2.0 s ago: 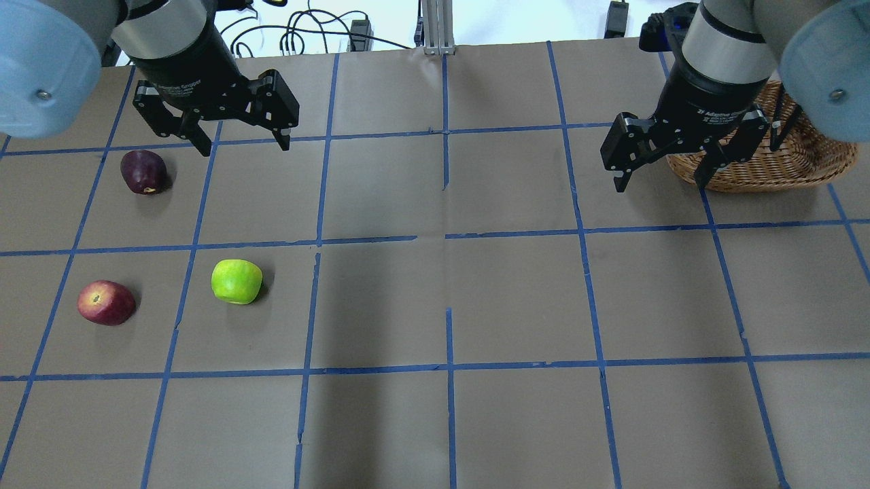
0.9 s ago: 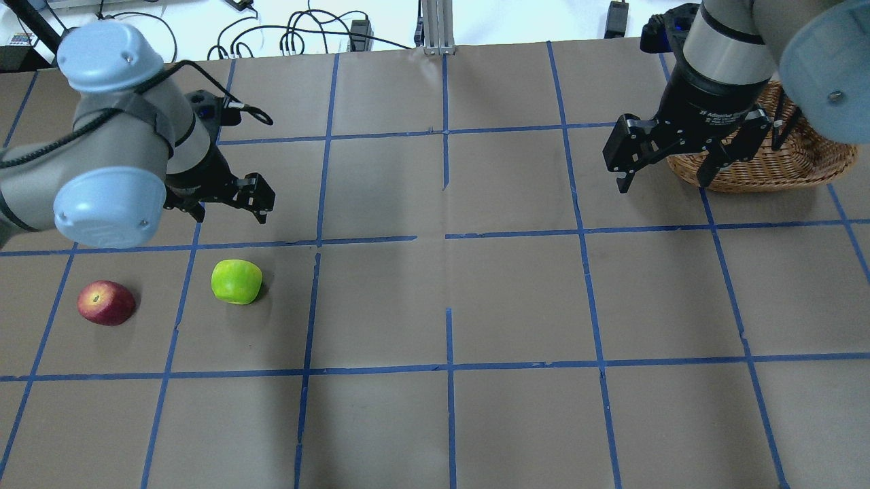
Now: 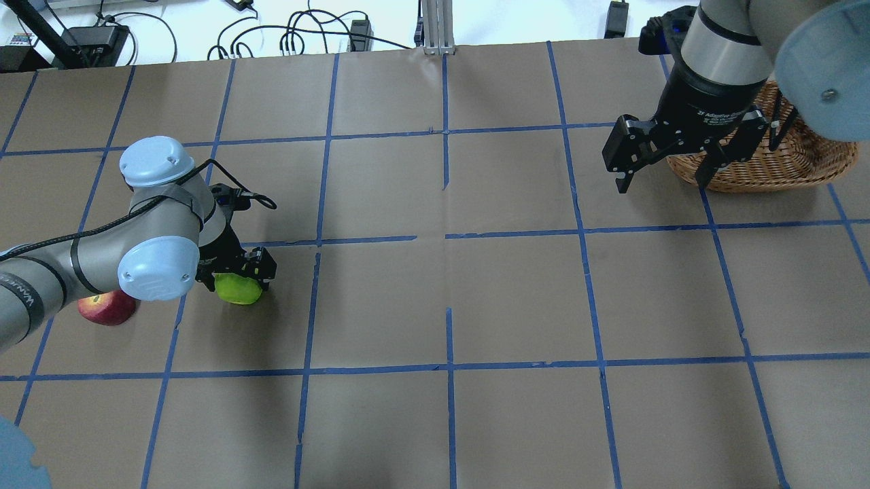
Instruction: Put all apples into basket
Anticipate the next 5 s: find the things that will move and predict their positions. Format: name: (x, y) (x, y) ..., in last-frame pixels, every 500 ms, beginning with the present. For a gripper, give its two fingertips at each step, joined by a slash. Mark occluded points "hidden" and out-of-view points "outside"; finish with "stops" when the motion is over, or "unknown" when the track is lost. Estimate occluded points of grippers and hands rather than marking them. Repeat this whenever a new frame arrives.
green apple: (237, 281) (287, 260) (358, 230) (424, 227) (439, 228) (439, 228) (439, 228) (440, 228) (445, 228) (451, 224) (507, 176)
red apple: (106, 302) (106, 302) (106, 302) (106, 302) hidden (106, 302) (106, 302) (106, 302) (106, 302) (104, 297) (131, 264)
robot's left gripper: (218, 287)/(266, 286) (232, 276)/(274, 271) (324, 234)/(365, 224) (417, 239)/(456, 225) (410, 223)/(455, 204) (305, 195)/(358, 184) (151, 200)/(203, 200) (85, 248)/(130, 253) (92, 302)/(136, 309) (93, 315)/(134, 322) (102, 279)/(138, 283)
robot's right gripper: (622, 188)/(695, 183) (622, 189)/(695, 184) (623, 188)/(695, 184) (625, 196)/(696, 191) (623, 190)/(692, 185) (569, 178)/(630, 175) (464, 201)/(517, 197) (429, 225)/(478, 220) (423, 228)/(470, 224) (424, 234)/(469, 230) (457, 183)/(499, 180)

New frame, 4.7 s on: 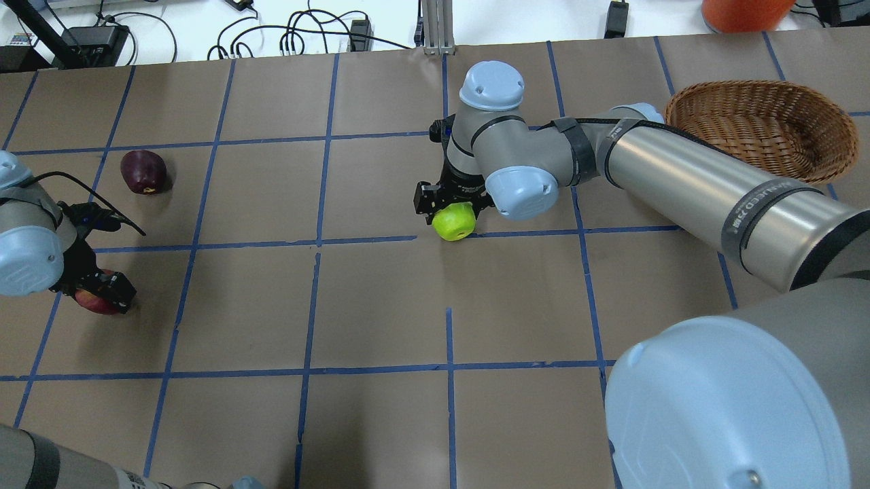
green apple: (454, 219) (559, 134) (685, 118) (800, 116) (809, 130) (803, 130) (803, 130) hidden (803, 130) stops
red apple: (101, 292) (161, 237) (290, 226) (417, 225) (437, 229) (438, 230) (438, 230) (438, 230) (438, 230) (438, 230) (453, 210)
dark purple apple: (144, 171) (144, 171) (144, 171) (144, 171) (144, 171) hidden hidden (144, 171) (144, 171) (143, 170) (166, 174)
robot's left gripper: (93, 304)/(129, 310) (142, 251)/(180, 251) (284, 232)/(322, 221) (408, 246)/(443, 232) (420, 245)/(464, 227) (365, 190)/(413, 170) (211, 154)/(262, 152) (115, 157)/(162, 163) (118, 169)/(160, 172) (129, 174)/(166, 177) (144, 173)/(180, 175)
robot's right gripper: (431, 220)/(473, 216) (523, 135)/(568, 133) (698, 98)/(748, 89) (774, 122)/(821, 110) (784, 133)/(831, 120) (750, 102)/(802, 84) (579, 105)/(631, 98) (460, 160)/(511, 167) (423, 211)/(471, 223) (412, 229)/(458, 242) (422, 229)/(457, 239)

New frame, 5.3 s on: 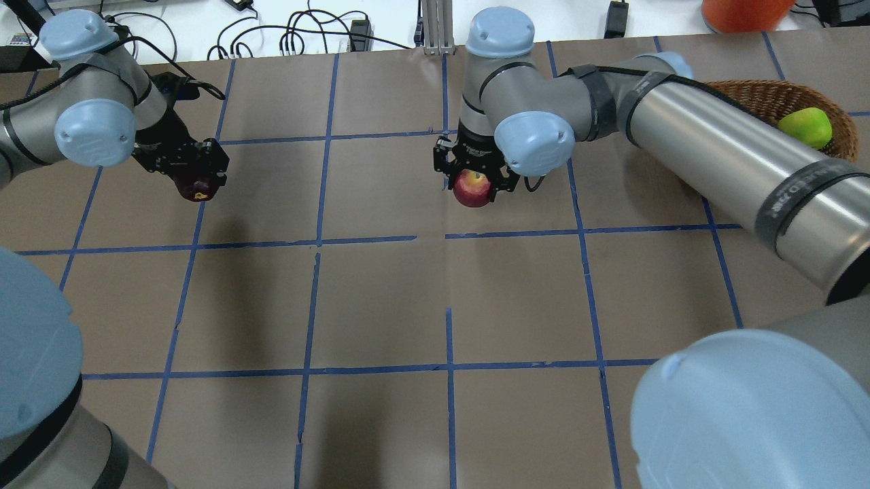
red apple: (473, 186) (604, 134) (740, 126) (763, 136) (764, 140) stops
dark purple apple: (197, 179) (318, 202) (435, 240) (444, 247) (444, 247) (444, 247) (444, 247) (444, 247) (439, 251) (446, 240) (462, 220)
robot's left gripper: (186, 183)/(225, 182) (304, 205)/(345, 201) (414, 240)/(455, 237) (420, 229)/(468, 224) (365, 205)/(420, 196) (271, 200)/(338, 190) (232, 179)/(303, 167) (216, 166)/(287, 159) (211, 163)/(283, 154) stops
robot's right gripper: (456, 187)/(493, 198) (586, 135)/(627, 142) (717, 133)/(761, 131) (742, 144)/(783, 140) (743, 142)/(787, 138) (697, 132)/(751, 126) (540, 167)/(592, 159) (449, 225)/(499, 221) (415, 249)/(462, 248) (415, 254)/(455, 253) (439, 228)/(477, 227)

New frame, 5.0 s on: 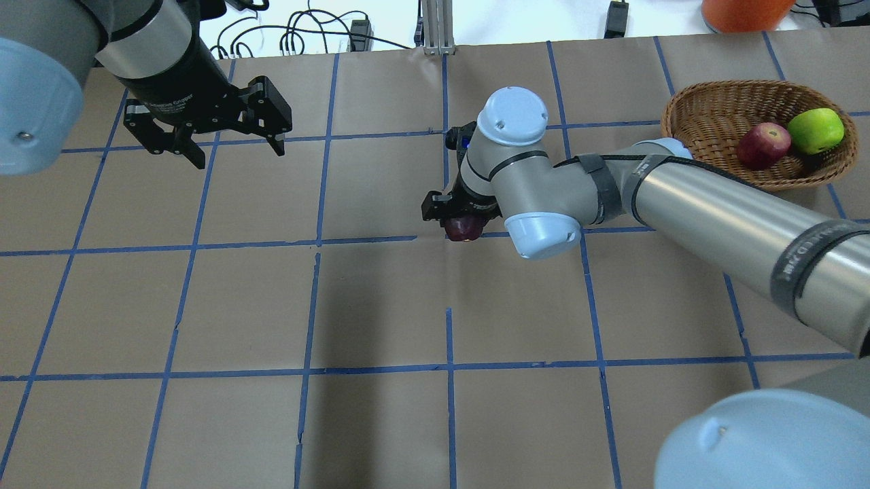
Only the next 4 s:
dark purple apple: (464, 219) (587, 153) (672, 127) (712, 126) (725, 116) (727, 113) (727, 113) hidden hidden
robot's right gripper: (444, 224)/(482, 223) (557, 153)/(598, 152) (679, 130)/(721, 124) (693, 133)/(733, 125) (696, 131)/(746, 122) (719, 137)/(782, 132) (697, 171)/(770, 167) (653, 185)/(726, 178) (626, 195)/(703, 190)

